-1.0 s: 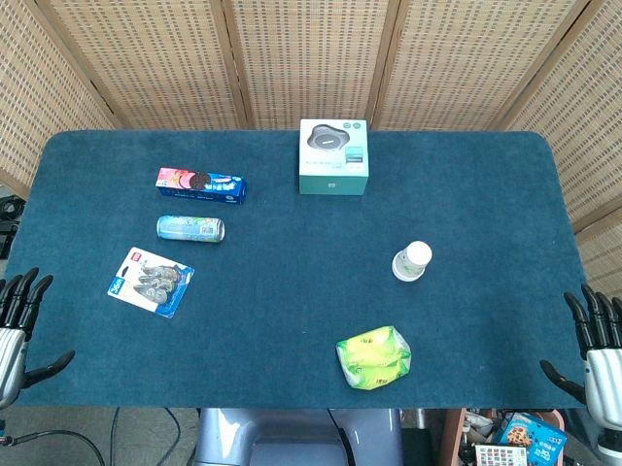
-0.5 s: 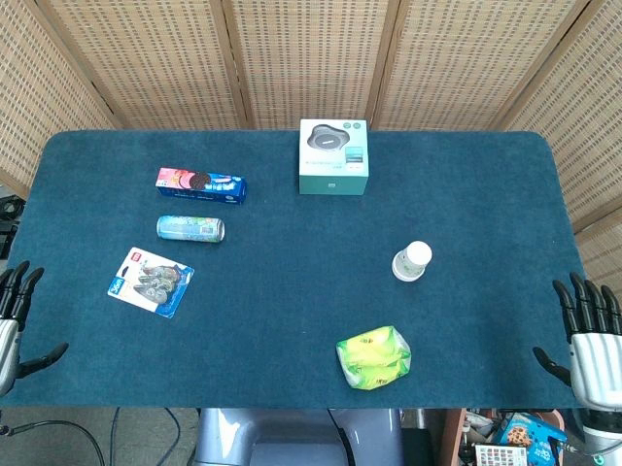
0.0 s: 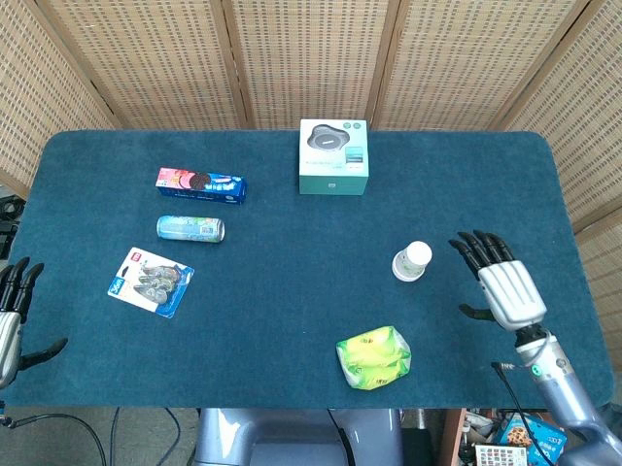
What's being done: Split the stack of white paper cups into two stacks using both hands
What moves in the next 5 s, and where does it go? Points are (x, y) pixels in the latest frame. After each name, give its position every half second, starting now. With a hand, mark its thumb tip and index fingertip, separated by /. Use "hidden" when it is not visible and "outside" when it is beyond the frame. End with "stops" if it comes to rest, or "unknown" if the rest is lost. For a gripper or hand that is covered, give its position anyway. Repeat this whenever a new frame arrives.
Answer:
stack of white paper cups: (411, 262) (411, 262) (411, 262) (399, 259) (358, 260) (312, 266) (305, 259) (307, 264) (311, 263) (314, 262) (316, 260)
white paper cup: (410, 264) (410, 264) (410, 264) (397, 261) (355, 261) (309, 267) (302, 260) (304, 265) (308, 264) (311, 263) (313, 261)
left robot hand: (66, 340)/(43, 264) (65, 332)/(41, 257) (62, 330)/(37, 256) (68, 325)/(46, 251) (104, 301)/(93, 228) (179, 276)/(187, 208) (224, 272)/(241, 218) (273, 265)/(291, 229) (282, 263)/(295, 233) (285, 259)/(295, 232) (288, 255)/(294, 239)
right robot hand: (461, 307)/(450, 241) (425, 284)/(412, 229) (420, 278)/(409, 239) (407, 272)/(402, 239) (368, 271)/(367, 238) (324, 273)/(326, 242) (319, 264)/(324, 236) (321, 269)/(326, 240) (324, 268)/(329, 239) (328, 267)/(334, 239) (330, 266)/(335, 238)

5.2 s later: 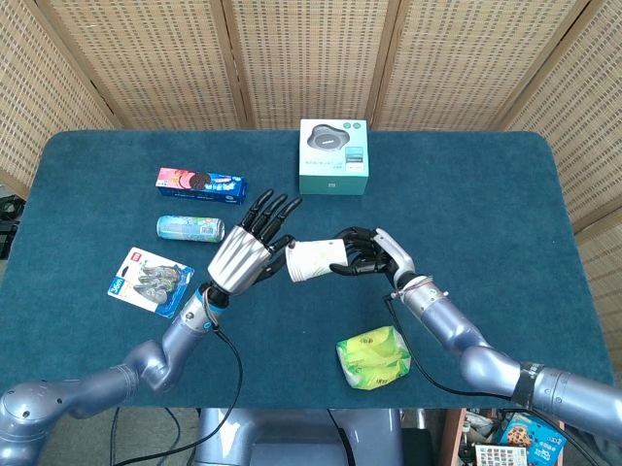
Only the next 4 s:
stack of white paper cups: (317, 259) (319, 260) (324, 258) (340, 254) (363, 250) (389, 264) (402, 268) stops
white paper cup: (313, 260) (315, 261) (314, 260) (285, 256) (234, 251) (211, 274) (213, 278) (222, 277) (220, 274)
left robot hand: (289, 254)/(294, 241) (291, 257)/(295, 244) (290, 257)/(294, 245) (262, 254)/(266, 241) (213, 249)/(218, 234) (199, 268)/(207, 254) (202, 264)/(216, 241) (180, 263)/(193, 210) (88, 290)/(66, 217)
right robot hand: (330, 266)/(335, 238) (333, 266)/(337, 238) (337, 264)/(341, 236) (351, 262)/(355, 234) (371, 259)/(375, 231) (396, 274)/(397, 243) (416, 282)/(408, 239) (450, 297)/(440, 233) (515, 328)/(524, 262)

